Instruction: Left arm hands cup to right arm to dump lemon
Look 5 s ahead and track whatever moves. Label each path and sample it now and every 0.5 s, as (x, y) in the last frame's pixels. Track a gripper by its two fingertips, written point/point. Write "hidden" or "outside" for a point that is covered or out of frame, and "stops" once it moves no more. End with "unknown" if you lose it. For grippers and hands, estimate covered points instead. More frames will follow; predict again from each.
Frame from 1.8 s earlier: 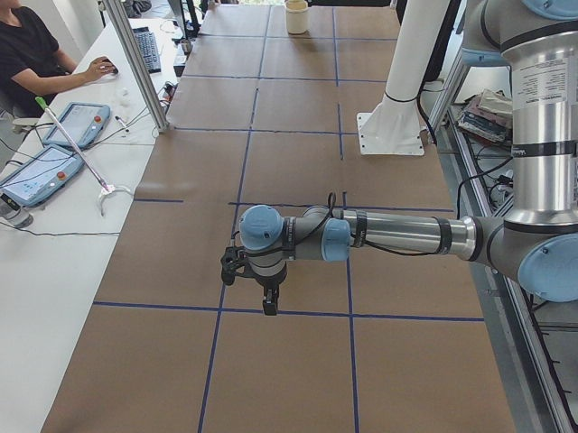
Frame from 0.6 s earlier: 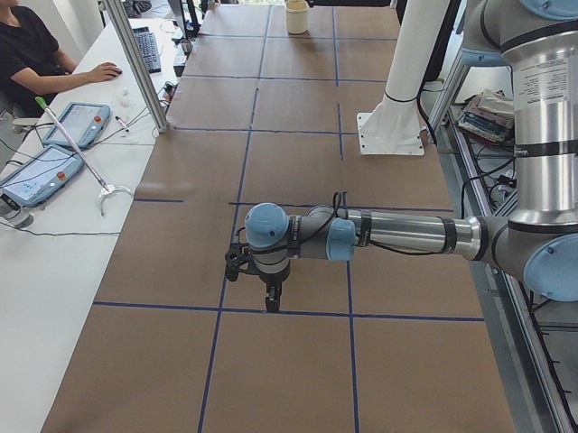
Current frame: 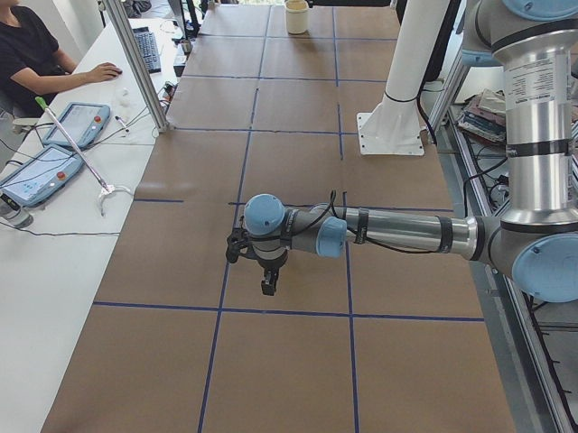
white mug with handle: hidden hidden hidden (276, 241) (275, 227) (273, 190) (270, 153) (266, 128) (261, 113) (268, 104) (276, 98)
robot's left gripper: (272, 288)/(279, 259) (271, 262)/(272, 235) (273, 256)/(276, 232) (280, 260)/(283, 237) (278, 246)/(279, 240) (266, 210)/(266, 209) (272, 156)/(272, 155) (273, 126)/(272, 125) (269, 110)/(268, 109) (279, 102)/(278, 101) (289, 96)/(289, 95)
robot's right gripper: (311, 9)/(310, 3) (310, 9)/(309, 4) (310, 9)/(309, 5) (311, 11)/(309, 6) (310, 12)/(308, 7) (297, 15)/(294, 11) (279, 29)/(274, 23) (279, 61)/(271, 53) (291, 86)/(281, 77) (297, 95)/(288, 83) (295, 95)/(286, 83)

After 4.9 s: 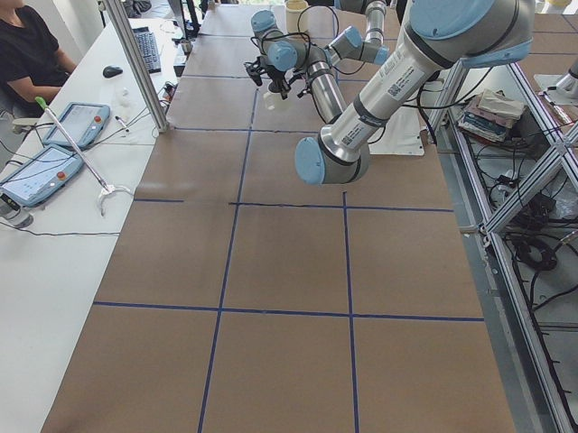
white mug with handle: (275, 98) (280, 96) (285, 93) hidden hidden hidden hidden hidden hidden (294, 5) hidden
robot's left gripper: (287, 97)/(287, 97) (294, 94)/(293, 93) (295, 92)/(295, 92) (298, 90)/(297, 89) (292, 86)/(285, 74) (286, 86)/(276, 68) (287, 92)/(277, 75) (288, 96)/(278, 80) stops
robot's right gripper: (296, 95)/(287, 83) (295, 95)/(286, 83) (294, 96)/(286, 83) (293, 97)/(285, 86) (294, 97)/(286, 86) (289, 79)/(283, 68) (285, 52)/(282, 43) (290, 32)/(287, 27) (288, 19)/(285, 15) (290, 4)/(290, 7) outside

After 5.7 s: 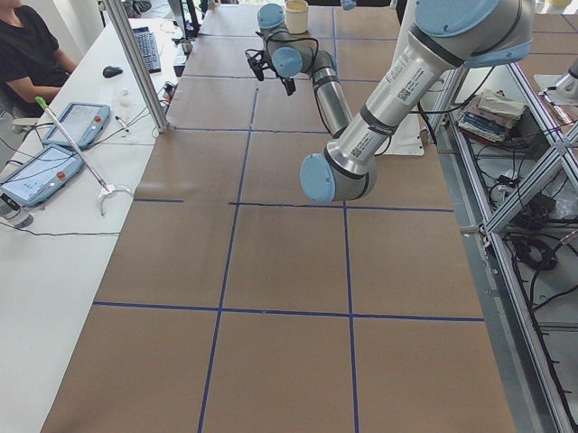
white mug with handle: hidden hidden hidden hidden hidden hidden hidden (244, 35) (252, 56) (259, 78) (262, 83)
robot's left gripper: (290, 95)/(279, 78) (290, 94)/(280, 78) (287, 92)/(276, 75) (285, 92)/(275, 74) (285, 91)/(274, 73) (283, 91)/(273, 73) (282, 91)/(271, 73) (279, 91)/(269, 73) (273, 91)/(263, 74) (265, 84)/(256, 68) (268, 85)/(260, 69)
robot's right gripper: outside outside outside outside outside outside (242, 8)/(248, 24) (237, 42)/(241, 48) (249, 72)/(248, 67) (260, 87)/(258, 77) (265, 92)/(262, 80)

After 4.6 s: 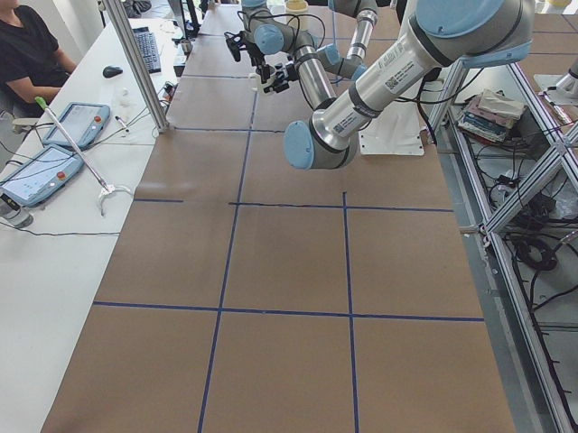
white mug with handle: (261, 82) (262, 83) (263, 85) (264, 86) (264, 86) (264, 86) (265, 92) (265, 100) (266, 127) (268, 176) (273, 204)
robot's left gripper: (264, 83)/(255, 67) (270, 85)/(262, 70) (272, 86)/(266, 72) (272, 88)/(267, 75) (272, 87)/(269, 79) (272, 85)/(271, 84) (272, 80)/(271, 79) (267, 86)/(267, 86) (272, 125)/(272, 125) (268, 179)/(269, 178) (265, 220)/(266, 219)
robot's right gripper: (262, 89)/(260, 78) (265, 92)/(262, 80) (265, 91)/(262, 79) (266, 92)/(263, 79) (266, 92)/(263, 79) (268, 92)/(264, 80) (272, 98)/(268, 84) (273, 99)/(269, 85) (276, 93)/(272, 79) (273, 85)/(267, 72) (271, 69)/(265, 57)

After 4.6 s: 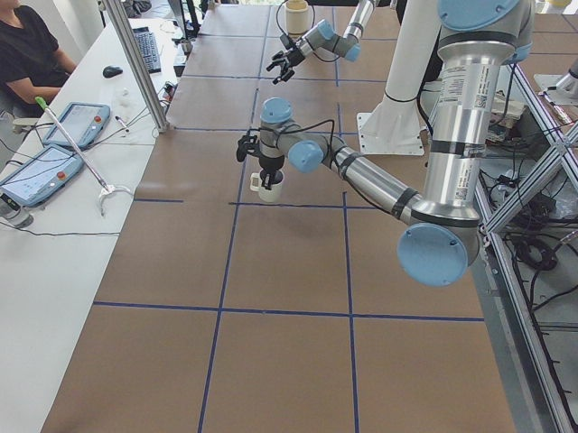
white mug with handle: (268, 186) (274, 209) (280, 232) (284, 244) (286, 245) (287, 245) hidden hidden hidden hidden hidden
robot's left gripper: (268, 189)/(268, 188) (266, 226)/(266, 225) (278, 242)/(278, 241) (285, 251)/(286, 249) (277, 251)/(278, 236) (260, 261)/(267, 234) (260, 287)/(269, 257) (266, 302)/(274, 270) (272, 305)/(278, 272) (277, 307)/(281, 274) (276, 311)/(280, 278)
robot's right gripper: (272, 82)/(266, 70) (272, 66)/(266, 54) (275, 45)/(270, 36) (278, 33)/(276, 26) (283, 23)/(281, 18) (293, 12)/(294, 9) (300, 8)/(299, 4) (307, 7)/(305, 1) outside outside (314, 2)/outside

